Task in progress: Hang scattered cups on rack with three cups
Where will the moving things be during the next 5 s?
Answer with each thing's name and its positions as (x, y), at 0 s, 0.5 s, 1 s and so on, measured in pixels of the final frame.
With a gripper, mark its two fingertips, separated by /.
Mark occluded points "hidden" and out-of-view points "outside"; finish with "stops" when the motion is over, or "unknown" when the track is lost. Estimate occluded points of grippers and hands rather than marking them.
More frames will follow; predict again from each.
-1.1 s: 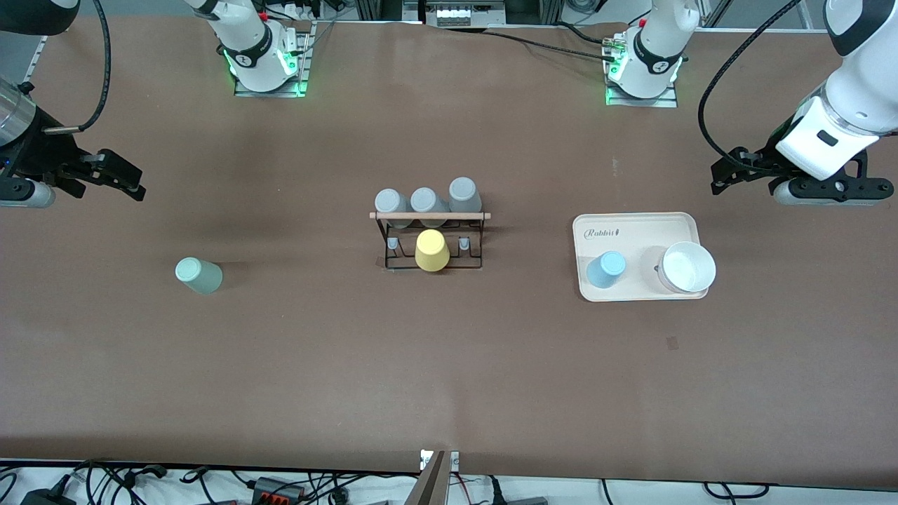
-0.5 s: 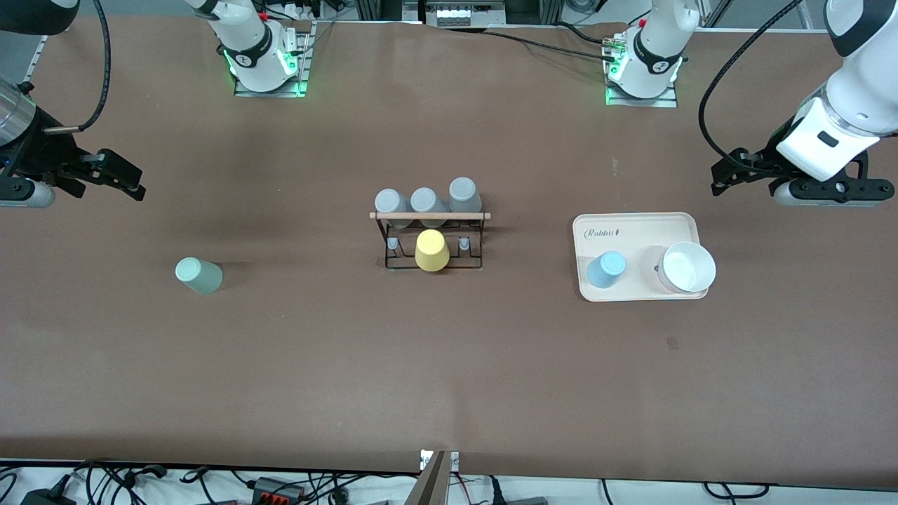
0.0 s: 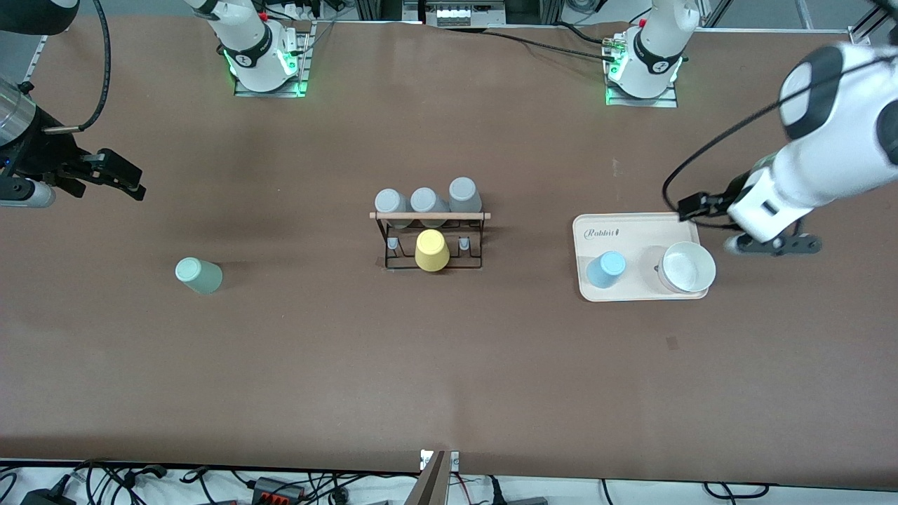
mint green cup: (199, 275) (199, 275) (199, 275) (199, 275) (199, 275) (199, 275) (199, 275) (199, 275) (199, 276) (203, 277) (233, 273)
light blue cup: (606, 269) (606, 269) (606, 269) (606, 269) (606, 269) (606, 269) (608, 270) (550, 250) (494, 253) (471, 254) hidden
robot's left gripper: (681, 217)/(728, 218) (618, 256)/(659, 260) (599, 271)/(637, 275) (587, 263)/(624, 268) (592, 266)/(629, 272) (600, 268)/(625, 272) (606, 264)/(634, 269) (545, 236)/(577, 237) (473, 247)/(503, 244) (458, 244)/(487, 240) (456, 241)/(485, 239)
robot's right gripper: (84, 192)/(139, 196) (83, 192)/(139, 195) (87, 195)/(142, 198) (95, 211)/(148, 216) (123, 254)/(171, 257) (144, 270)/(187, 271) (160, 270)/(200, 270) (169, 270)/(208, 270) (176, 271)/(202, 271) (175, 274)/(202, 273) (202, 269)/(232, 267)

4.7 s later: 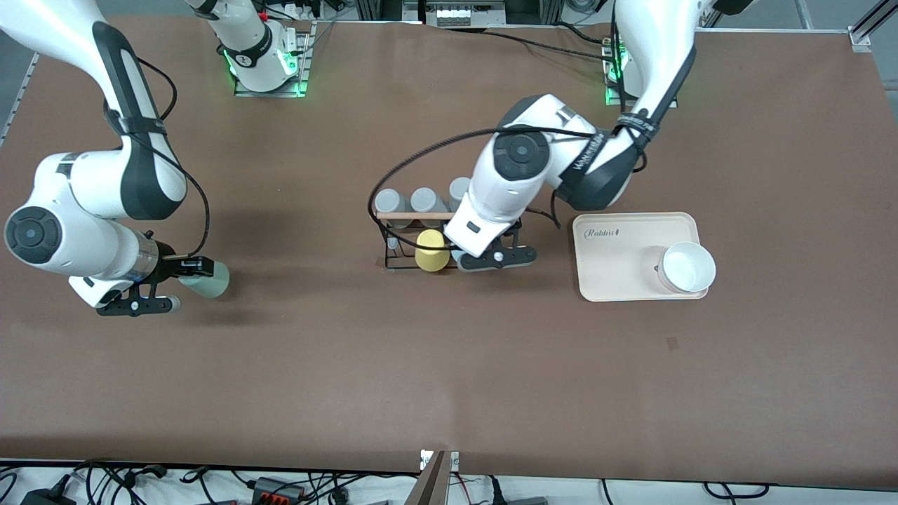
mint green cup: (205, 278) (251, 270) (290, 266) (330, 261) (368, 256) (390, 253) stops
robot's left gripper: (457, 242)/(486, 239) (457, 240)/(485, 238) (475, 259)/(518, 252) (596, 276)/(644, 264) (653, 256)/(702, 241) (645, 240)/(695, 233) (686, 245)/(736, 240) (686, 224)/(736, 221) stops
robot's right gripper: (181, 273)/(209, 271) (225, 268)/(254, 263) (257, 263)/(287, 256) (305, 252)/(335, 247) (361, 245)/(391, 243) (371, 244)/(400, 242) (373, 247)/(400, 245) (372, 248)/(401, 246) (337, 257)/(381, 257) (206, 261)/(256, 271) (95, 244)/(149, 252)

